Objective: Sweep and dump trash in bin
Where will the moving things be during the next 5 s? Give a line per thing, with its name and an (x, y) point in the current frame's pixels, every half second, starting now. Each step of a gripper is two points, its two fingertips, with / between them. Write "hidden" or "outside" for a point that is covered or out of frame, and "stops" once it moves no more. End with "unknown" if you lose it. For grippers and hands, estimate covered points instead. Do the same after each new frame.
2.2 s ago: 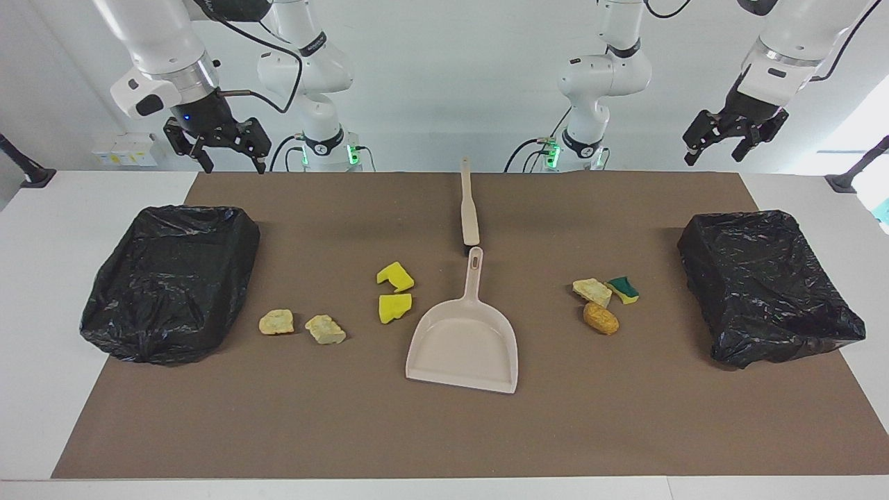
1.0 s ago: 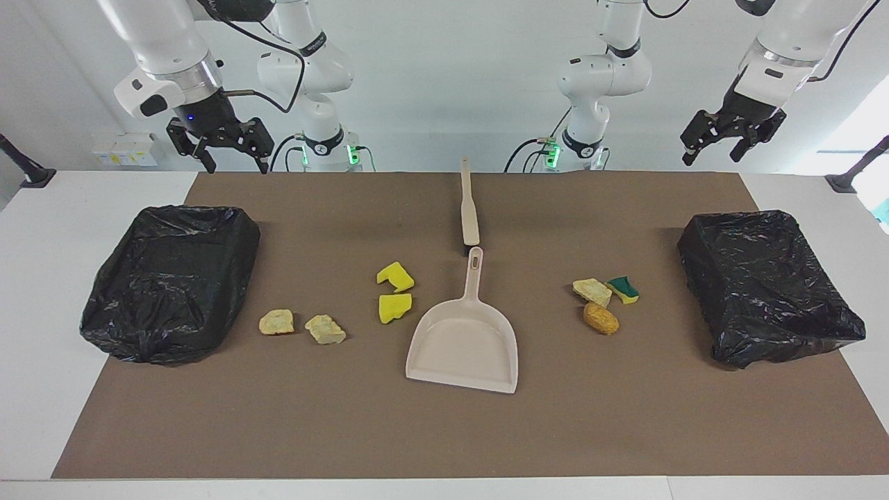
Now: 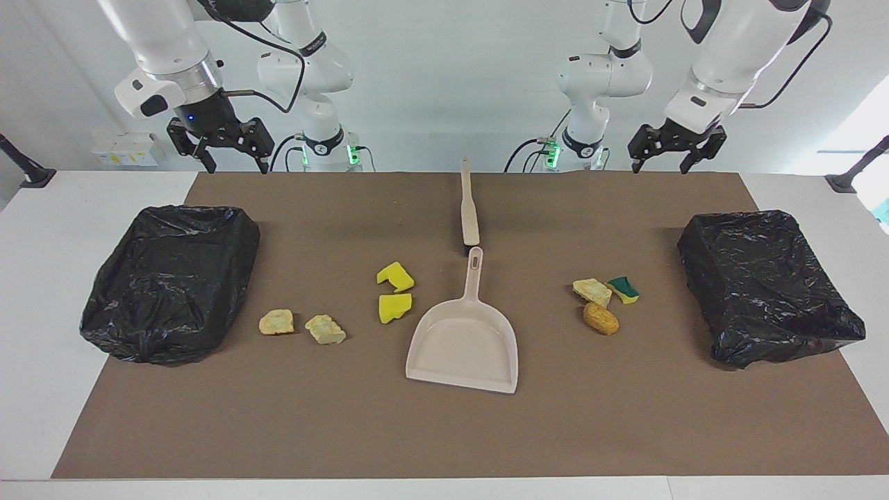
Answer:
beige hand brush: (469, 210) (469, 210) (469, 210) (469, 210) (469, 210) (468, 210) (468, 210) (468, 210) (497, 210) (568, 214) (652, 230)
robot's left gripper: (638, 170)/(682, 170) (549, 180)/(590, 182) (494, 185)/(531, 188) (455, 189)/(487, 192) (454, 189)/(485, 192) (463, 191)/(471, 192) (463, 191)/(471, 192) (463, 191)/(472, 192) (487, 185)/(496, 185) (553, 178)/(562, 177) (637, 196)/(647, 196)
robot's right gripper: (215, 170)/(263, 170) (216, 171)/(265, 171) (237, 185)/(285, 184) (277, 216)/(324, 212) (299, 228)/(344, 224) (299, 228)/(344, 224) (301, 228)/(347, 224) (343, 250)/(387, 249) (368, 262)/(410, 262) (413, 258)/(454, 258) (452, 270)/(491, 271)

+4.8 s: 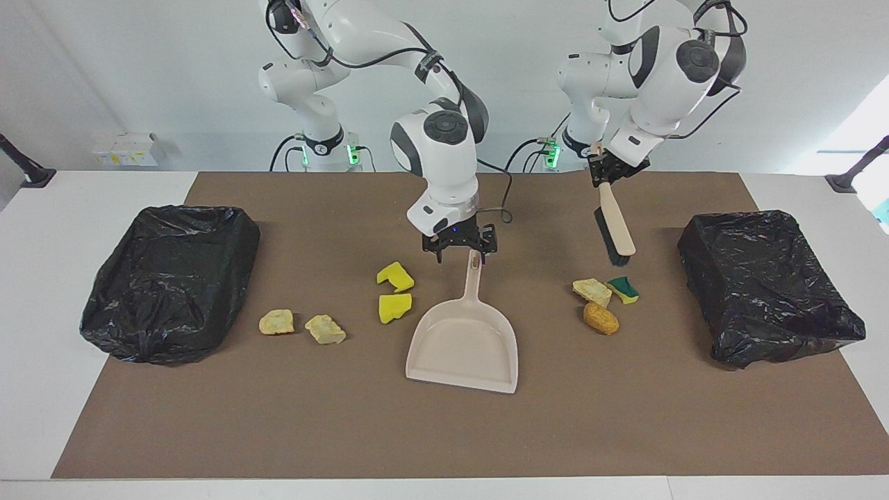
beige dustpan: (464, 337) (464, 337) (463, 340) (463, 342) (464, 342) (460, 338) (451, 310) (448, 285) (447, 277) (450, 278) (456, 281)
beige hand brush: (613, 218) (693, 243) (696, 248) (699, 254) (698, 258) (693, 261) (679, 265) (651, 272) (616, 280) (573, 277) (524, 263)
pale yellow bread chunk: (592, 290) (592, 290) (592, 290) (592, 290) (592, 290) (592, 290) (592, 290) (592, 290) (578, 293) (539, 299) (503, 297)
orange-brown nugget: (600, 318) (600, 318) (600, 318) (600, 318) (600, 318) (600, 318) (600, 318) (600, 318) (593, 320) (554, 321) (517, 325)
green and yellow sponge piece: (624, 289) (624, 289) (624, 289) (624, 289) (624, 289) (624, 289) (624, 289) (622, 289) (600, 290) (556, 284) (509, 271)
robot's left gripper: (594, 184)/(604, 184) (675, 212)/(685, 211) (678, 221)/(688, 221) (678, 223)/(688, 223) (672, 230)/(681, 228) (668, 233)/(678, 231) (658, 236)/(667, 234) (633, 243)/(642, 242) (600, 254)/(609, 253) (560, 248)/(570, 248) (519, 236)/(528, 237)
robot's right gripper: (440, 260)/(480, 261) (454, 276)/(486, 277) (464, 279)/(476, 279) (460, 281)/(473, 282) (460, 281)/(473, 282) (443, 276)/(456, 275) (398, 262)/(408, 254) (398, 260)/(401, 249) (392, 272)/(392, 261) (395, 276)/(396, 264) (399, 281)/(399, 270)

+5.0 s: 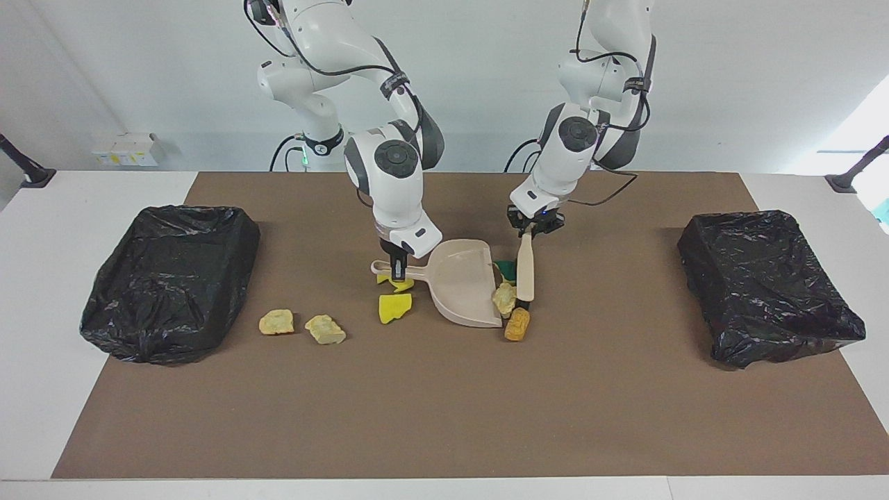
beige hand brush: (525, 264) (506, 252) (524, 267) (558, 306) (538, 310) (521, 286) (507, 276) (532, 263) (559, 235) (545, 206) (531, 204)
pale yellow bread chunk: (504, 297) (487, 296) (476, 296) (475, 296) (475, 296) (463, 291) (453, 287) stops
orange-brown nugget: (517, 325) (517, 325) (517, 325) (516, 325) (512, 322) (494, 299) (480, 291) stops
green and yellow sponge piece: (510, 272) (490, 260) (506, 275) (541, 310) (524, 313) (506, 288) (492, 277) (512, 269) (535, 245) (525, 215) (512, 214)
robot's left gripper: (521, 237)/(531, 238) (485, 221)/(494, 223) (519, 229)/(529, 231) (573, 281)/(584, 284) (542, 282)/(552, 285) (523, 253)/(533, 256) (493, 235)/(502, 237) (515, 241)/(526, 242) (555, 196)/(566, 197) (536, 176)/(545, 177) (519, 177)/(529, 177)

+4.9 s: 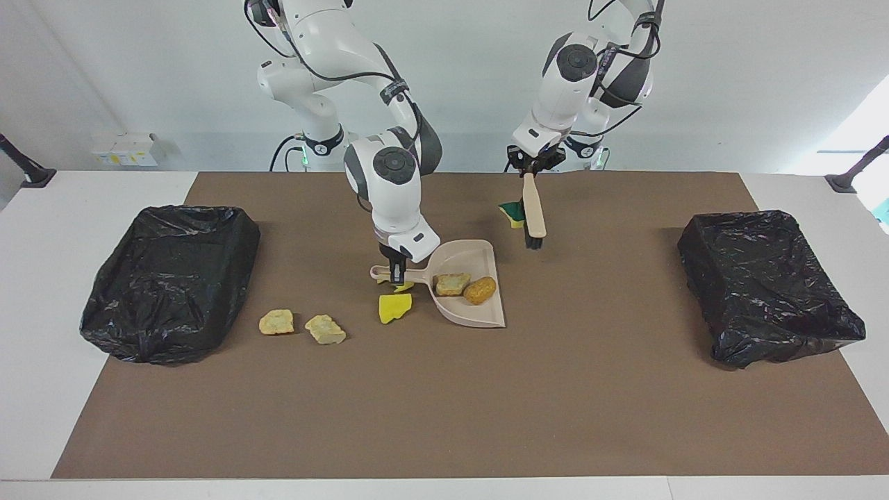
beige dustpan: (456, 282) (456, 282) (456, 275) (455, 272) (453, 272) (453, 272) (453, 273) (430, 275) (362, 280) (250, 273) (163, 249)
beige hand brush: (532, 203) (529, 210) (520, 246) (510, 252) (501, 234) (500, 218) (524, 208) (535, 197) (512, 200) (483, 211) (474, 210)
pale yellow bread chunk: (451, 285) (451, 285) (449, 278) (447, 274) (447, 272) (447, 271) (447, 272) (424, 273) (357, 278) (246, 272) (159, 247)
orange-brown nugget: (479, 290) (479, 290) (475, 284) (474, 275) (475, 265) (475, 261) (476, 261) (454, 262) (389, 267) (280, 262) (194, 242)
green and yellow sponge piece: (513, 212) (508, 221) (500, 258) (491, 266) (483, 249) (478, 242) (479, 242) (459, 242) (396, 247) (289, 243) (206, 223)
robot's left gripper: (522, 175)/(532, 176) (514, 186)/(523, 186) (501, 235)/(509, 233) (482, 232)/(491, 231) (485, 206)/(493, 205) (484, 189)/(494, 189) (510, 175)/(519, 174) (528, 169)/(537, 169) (503, 173)/(512, 173) (468, 192)/(476, 191) (461, 188)/(470, 188)
robot's right gripper: (398, 285)/(399, 274) (398, 285)/(398, 274) (391, 279)/(392, 268) (395, 277)/(395, 266) (395, 277)/(395, 266) (395, 277)/(395, 266) (395, 277)/(395, 266) (380, 276)/(381, 265) (297, 285)/(299, 272) (173, 277)/(178, 264) (77, 241)/(84, 229)

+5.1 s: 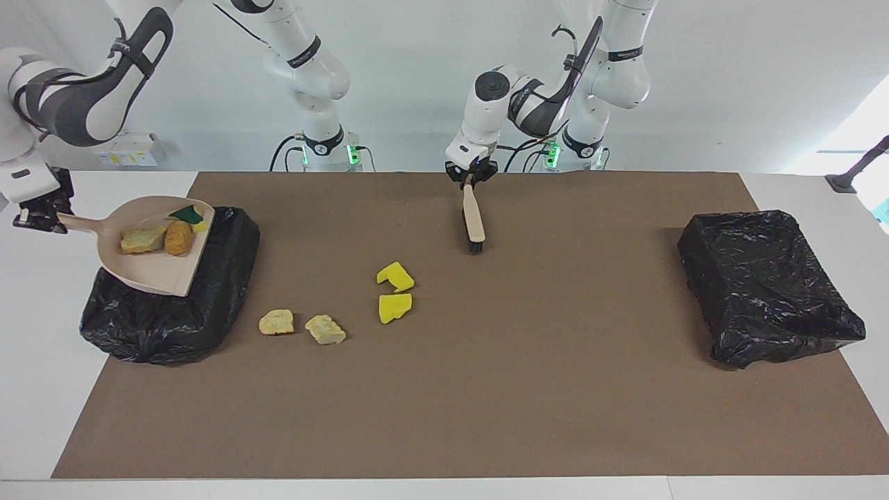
beige dustpan: (146, 243) (121, 242) (104, 230) (100, 228) (100, 228) (141, 225) (204, 243) (246, 268) (299, 299) (375, 313) (442, 327)
pale yellow bread chunk: (142, 240) (133, 247) (161, 273) (171, 281) stops
orange-brown nugget: (178, 237) (167, 247) (200, 258) (210, 261) (210, 261) hidden hidden hidden (210, 261) stops
green and yellow sponge piece: (190, 218) (169, 222) (158, 217) (169, 230) (189, 248) hidden hidden (195, 246) stops
robot's left gripper: (461, 188)/(469, 188) (455, 191)/(474, 191) (468, 211)/(500, 207) (535, 234)/(566, 228) (597, 230)/(631, 225) (643, 215)/(680, 211) (661, 184)/(702, 181) (679, 166)/(721, 162) (679, 167)/(721, 163) (680, 167)/(722, 163) (696, 186)/(738, 180)
robot's right gripper: (62, 231)/(69, 219) (42, 220)/(52, 208) (19, 195)/(30, 183) (24, 194)/(35, 183) (12, 179)/(22, 167) (48, 178)/(59, 168) (137, 197)/(149, 187) (188, 210)/(203, 204) (274, 231)/(289, 227) (367, 250)/(381, 248) (442, 260)/(455, 261)

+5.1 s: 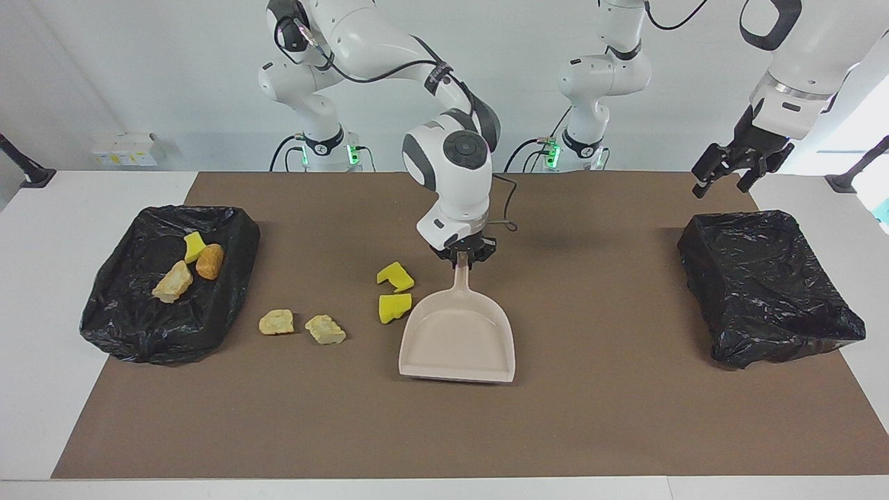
beige dustpan: (457, 331) (474, 347) (474, 347) (474, 347) (474, 347) (474, 347) (472, 348) (481, 356) (520, 347) (521, 317) (496, 299)
beige hand brush: (467, 210) (467, 210) (467, 210) (467, 210) (467, 210) (467, 210) (460, 207) (448, 204) (399, 213) (337, 238) (278, 265)
robot's left gripper: (700, 194)/(742, 188) (702, 220)/(743, 214) (658, 253)/(701, 250) (575, 282)/(618, 283) (486, 293)/(527, 298) (458, 279)/(495, 286) (471, 286)/(491, 289) (496, 294)/(509, 298) (559, 287)/(571, 294) (577, 275)/(585, 286) (547, 267)/(552, 278)
robot's right gripper: (455, 266)/(468, 267) (468, 285)/(489, 286) (464, 268)/(503, 268) (460, 222)/(498, 222) (449, 192)/(483, 195) (447, 183)/(478, 185) (458, 185)/(468, 186) (452, 178)/(461, 179) (403, 181)/(413, 183) (344, 202)/(354, 204) (266, 236)/(277, 237)

